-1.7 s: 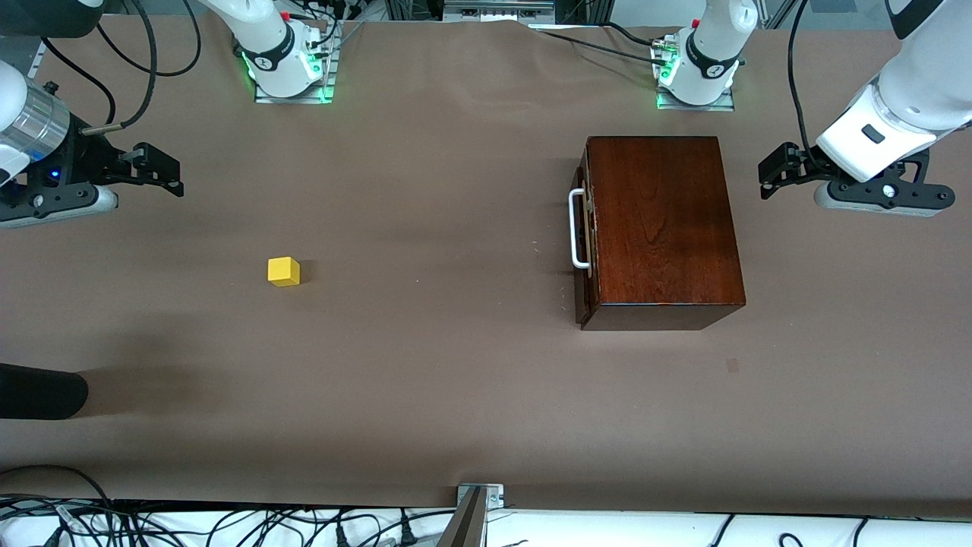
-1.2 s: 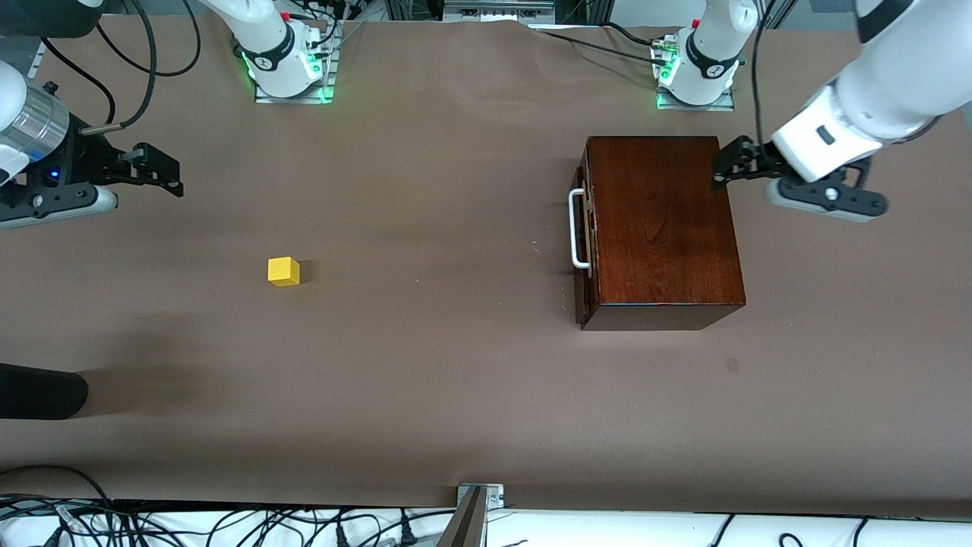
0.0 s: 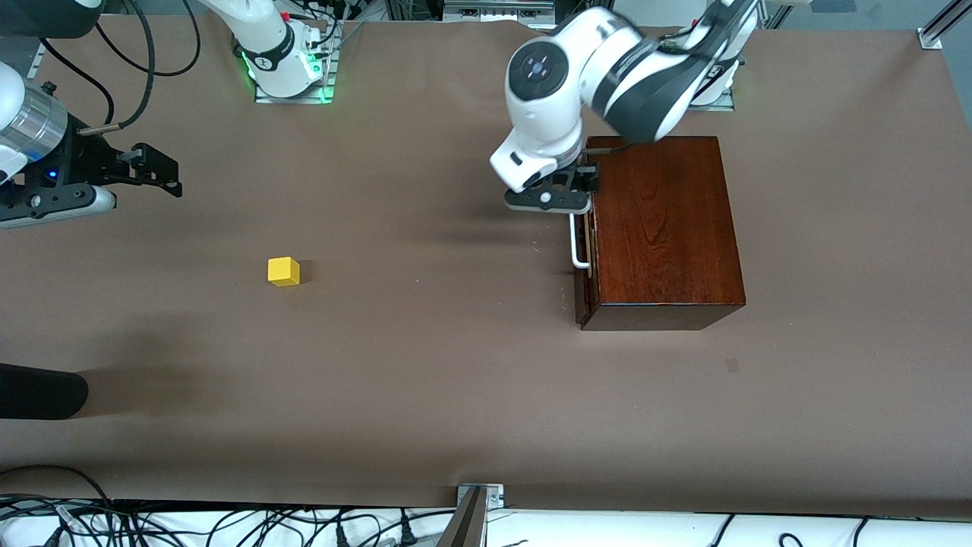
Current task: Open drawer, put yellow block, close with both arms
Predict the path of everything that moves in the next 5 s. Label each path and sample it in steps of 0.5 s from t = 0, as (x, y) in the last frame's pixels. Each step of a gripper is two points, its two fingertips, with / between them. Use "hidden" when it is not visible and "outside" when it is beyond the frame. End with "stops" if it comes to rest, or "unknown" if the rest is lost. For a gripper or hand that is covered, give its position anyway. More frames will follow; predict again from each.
wooden drawer with white handle: (650, 229) (650, 229) (650, 229) (650, 229) (636, 229) (625, 229) (615, 229) (606, 229) (596, 229) (588, 229) (586, 229)
robot's left gripper: (533, 189)/(580, 192) (537, 196)/(581, 199) (538, 205)/(579, 207) (534, 212)/(574, 212) (517, 215)/(557, 215) (496, 215)/(537, 214) (485, 215)/(526, 214) (485, 214)/(526, 214) (478, 213)/(519, 212) (471, 208)/(511, 209) (462, 192)/(503, 197)
robot's right gripper: (117, 202)/(177, 192) (117, 202)/(177, 192) (117, 202)/(177, 192) (117, 202)/(177, 192) (111, 209)/(172, 200) (107, 218)/(168, 210) (117, 242)/(177, 234) (148, 256)/(202, 249) (195, 272)/(241, 266) (237, 273)/(278, 268) (254, 276)/(293, 272)

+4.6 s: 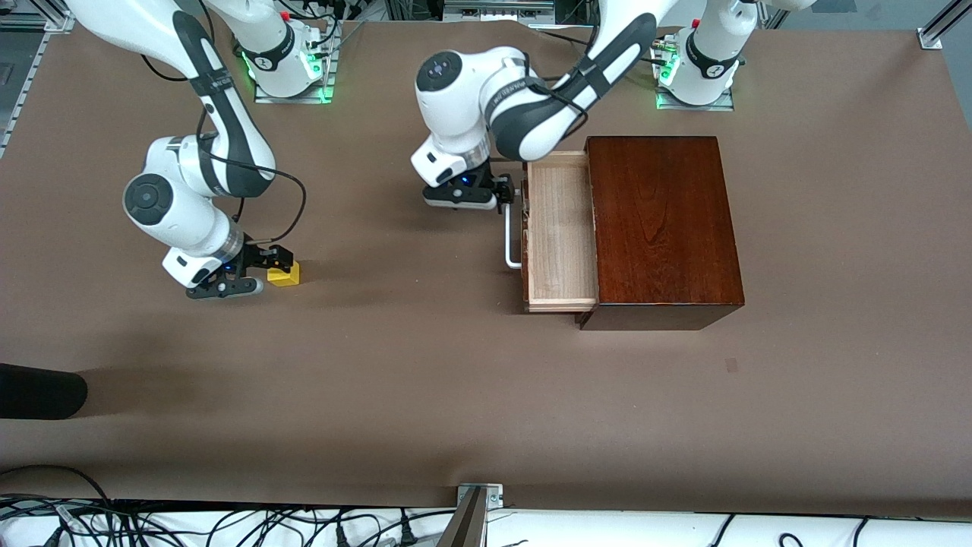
yellow block: (282, 272) (282, 272) (292, 269) (308, 265) (349, 252) (503, 197) (562, 171) (563, 184) (557, 193) (547, 205) (545, 208)
robot's left gripper: (462, 203)/(502, 206) (469, 188)/(512, 194) (578, 191)/(635, 196) (749, 207)/(812, 213) (796, 207)/(856, 206) (788, 200)/(848, 199) stops
robot's right gripper: (244, 274)/(285, 270) (255, 275)/(294, 271) (266, 275)/(291, 273) (263, 280)/(287, 276) (337, 263)/(363, 249) (503, 202)/(516, 180) (560, 183)/(566, 162) (563, 198)/(564, 177) (557, 206)/(556, 186) (546, 217)/(544, 197) (547, 221)/(544, 198)

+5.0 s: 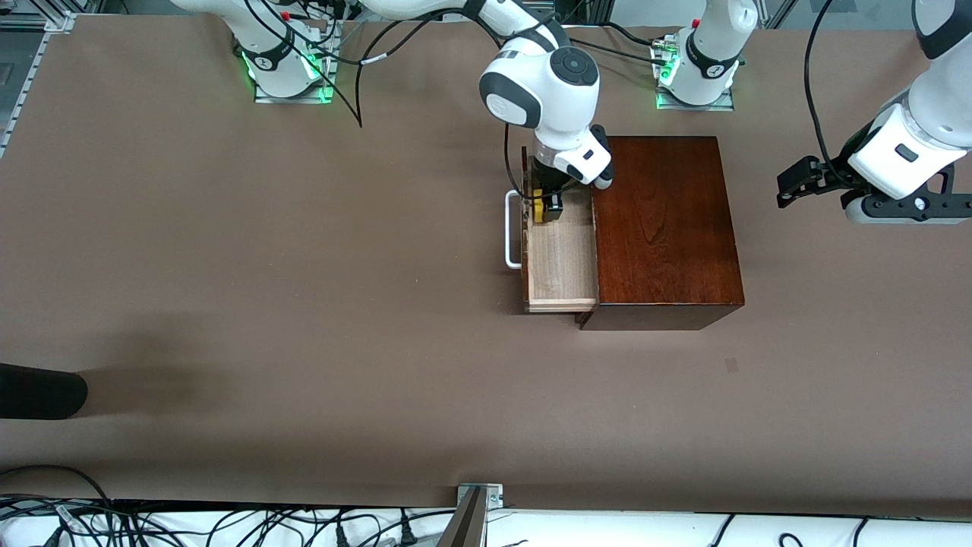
wooden drawer with white handle: (586, 229) (586, 229) (586, 229) (586, 229) (586, 229) (586, 229) (586, 229) (590, 229) (622, 229) (636, 229) (650, 229)
robot's left gripper: (783, 198)/(844, 199) (750, 188)/(811, 194) (752, 186)/(814, 191) (678, 150)/(732, 175) (563, 121)/(600, 159) (481, 152)/(497, 196) (482, 195)/(476, 235) (507, 206)/(501, 247) (540, 207)/(537, 249) (571, 209)/(570, 252) (565, 203)/(565, 247)
robot's right gripper: (547, 220)/(544, 198) (538, 222)/(538, 183) (381, 236)/(410, 189) (170, 259)/(229, 213) (112, 226)/(173, 198) (128, 206)/(188, 191) (131, 215)/(192, 204) stops

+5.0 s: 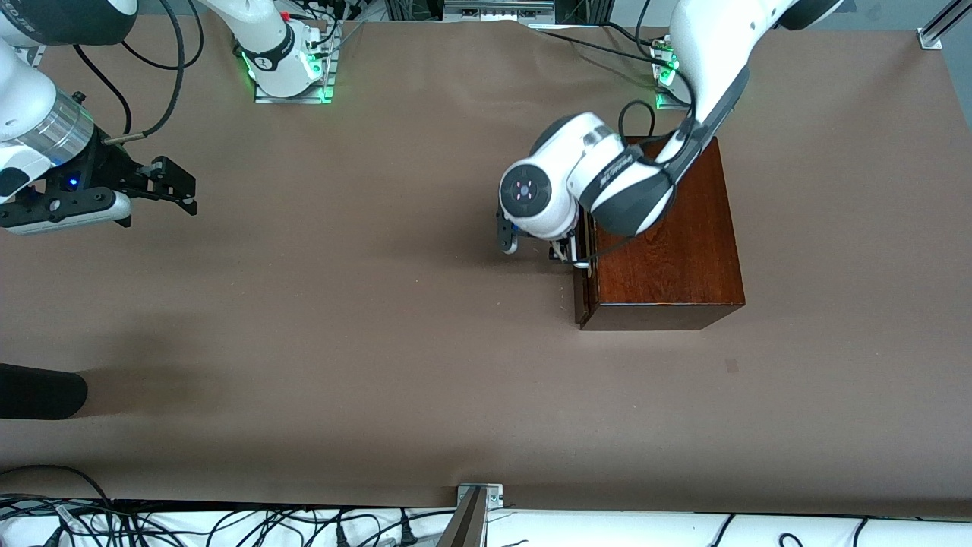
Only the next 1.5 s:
robot's left gripper: (567, 204)/(566, 248) (637, 196)/(656, 247) (753, 223)/(796, 269) (772, 200)/(834, 212)

